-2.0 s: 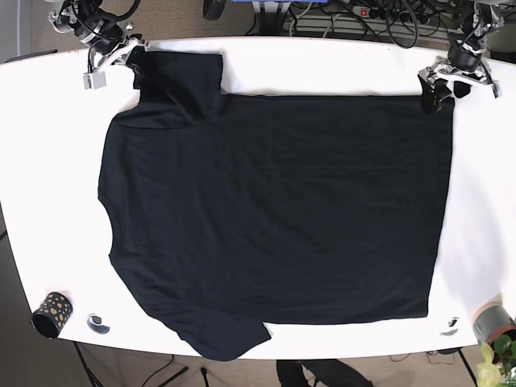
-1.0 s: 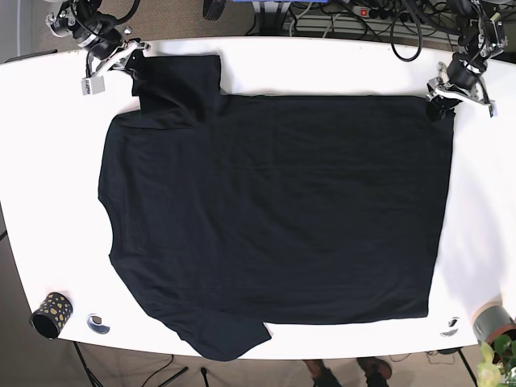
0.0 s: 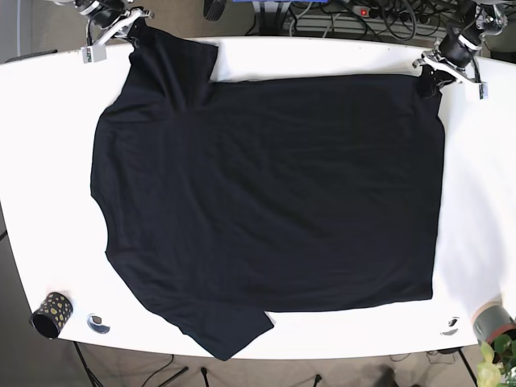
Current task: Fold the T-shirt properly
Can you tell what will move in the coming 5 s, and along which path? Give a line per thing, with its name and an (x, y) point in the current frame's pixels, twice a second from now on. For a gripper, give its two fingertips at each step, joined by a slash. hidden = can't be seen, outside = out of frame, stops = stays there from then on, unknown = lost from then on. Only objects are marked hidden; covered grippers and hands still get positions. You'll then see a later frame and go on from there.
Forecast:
black T-shirt: (263, 192) (263, 180) (257, 194) (263, 211) (266, 219) (267, 225) (268, 231) stops
robot's left gripper: (426, 88)/(425, 88) (430, 79)/(429, 79) (416, 162)/(416, 162) (415, 196)/(414, 196) (418, 226)/(417, 226) (420, 233)/(419, 233) (427, 231)/(426, 231) (450, 226)/(419, 232) (452, 196)/(419, 196) (445, 181)/(427, 181) (432, 183)/(431, 183)
robot's right gripper: (147, 45)/(147, 45) (148, 38)/(148, 38) (140, 103)/(139, 103) (119, 163)/(118, 163) (122, 203)/(121, 203) (122, 227)/(121, 227) (132, 248)/(130, 248) (125, 240)/(87, 243) (108, 183)/(75, 187) (118, 173)/(88, 174) (113, 179)/(110, 179)

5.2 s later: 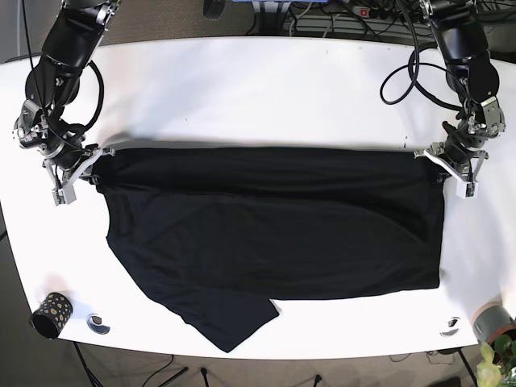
black T-shirt: (271, 227) (273, 224) (273, 224) (273, 224) (273, 224) (276, 224) (276, 208) (278, 173) (279, 148) stops
robot's left gripper: (438, 184)/(437, 184) (443, 184)/(441, 184) (460, 197)/(430, 193) (471, 192)/(442, 191) (471, 179)/(443, 178) (454, 177)/(450, 177) (454, 166)/(452, 166) (462, 126)/(461, 126) (460, 98)/(459, 97) (471, 117)/(444, 110) (481, 170)/(453, 164)
robot's right gripper: (100, 181)/(98, 181) (99, 188)/(71, 191) (116, 163)/(90, 165) (119, 159)/(93, 159) (127, 160)/(101, 161) (117, 158)/(111, 158) (114, 138)/(112, 139) (111, 99)/(109, 99) (111, 68)/(108, 68) (119, 84)/(81, 90) (126, 130)/(89, 137)

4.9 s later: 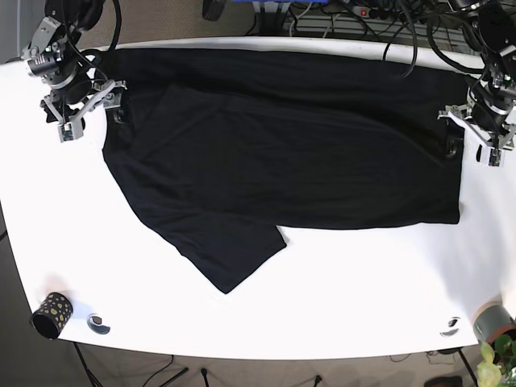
black T-shirt: (279, 146) (279, 146) (279, 146) (279, 146) (279, 146) (279, 146) (279, 146) (279, 146) (279, 146) (276, 140) (271, 131)
robot's left gripper: (479, 163)/(451, 157) (491, 193)/(463, 189) (490, 199)/(462, 196) (487, 189)/(460, 186) (490, 186)/(459, 182) (490, 203)/(458, 206) (470, 207)/(441, 210) (461, 213)/(438, 217) (449, 215)/(448, 215) (451, 221)/(450, 222) (463, 208)/(462, 208)
robot's right gripper: (120, 122)/(82, 128) (127, 167)/(92, 171) (144, 205)/(113, 208) (152, 218)/(123, 218) (167, 218)/(152, 219) (159, 215)/(158, 215) (159, 215)/(158, 215) (159, 215)/(158, 215) (160, 220)/(159, 220) (146, 226)/(145, 226) (123, 205)/(121, 206)

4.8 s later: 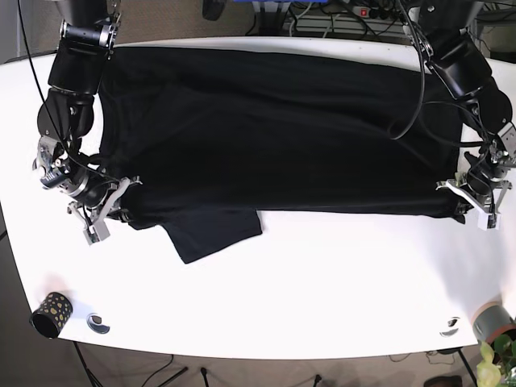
black T-shirt: (274, 137) (267, 122) (261, 110) (259, 103) (259, 103) (259, 104) (258, 119) (255, 147) (254, 158) stops
robot's left gripper: (459, 213)/(458, 213) (465, 194)/(464, 194) (459, 153)/(458, 153) (459, 134)/(446, 130) (462, 160)/(434, 151) (438, 133)/(417, 126) (435, 142)/(415, 136) (429, 179)/(409, 175) stops
robot's right gripper: (132, 216)/(130, 216) (117, 184)/(116, 184) (122, 137)/(120, 138) (127, 115)/(95, 121) (136, 138)/(102, 146) (145, 123)/(134, 125) (130, 136)/(120, 137) (130, 184)/(120, 184) (128, 218)/(101, 220) (162, 231)/(139, 232) (181, 225)/(159, 226)

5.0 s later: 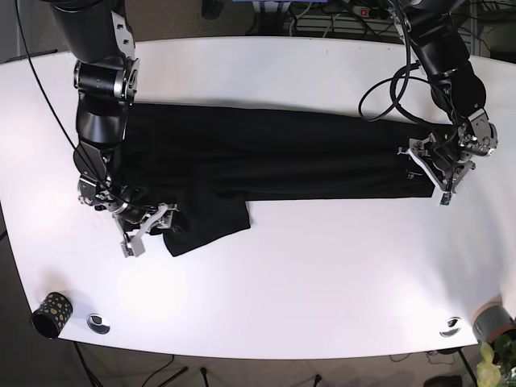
robot's left gripper: (429, 180)/(409, 176) (429, 179)/(409, 175) (427, 180)/(407, 175) (426, 180)/(406, 176) (426, 180)/(406, 175) (429, 180)/(409, 175) (429, 180)/(409, 175) (428, 181)/(409, 176) (431, 193)/(410, 187) (465, 178)/(432, 178) (447, 165)/(415, 167)
robot's right gripper: (181, 225)/(159, 226) (178, 231)/(166, 230) (182, 226)/(181, 226) (152, 222)/(151, 222) (140, 178)/(139, 178) (125, 148)/(124, 148) (132, 150)/(104, 151) (159, 154)/(132, 155) (155, 152)/(132, 149) stops

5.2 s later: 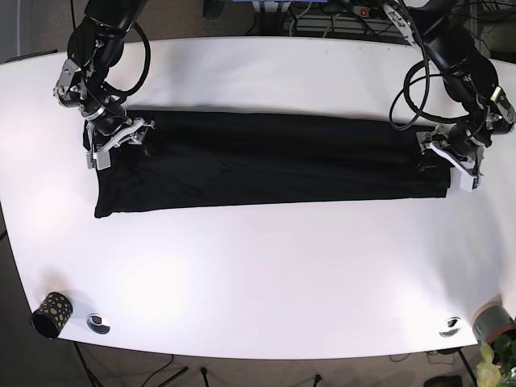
black T-shirt: (261, 160) (261, 160) (261, 160) (261, 160) (261, 160) (251, 160) (235, 160) (222, 161) stops
robot's left gripper: (445, 166)/(414, 168) (444, 164)/(418, 165) (461, 165)/(433, 166) (455, 164)/(428, 167) (436, 163)/(433, 163) (428, 168)/(426, 168) (360, 186)/(358, 185) (300, 178)/(298, 176) (278, 178)/(273, 174) (249, 186)/(228, 162) (343, 208)/(317, 192)

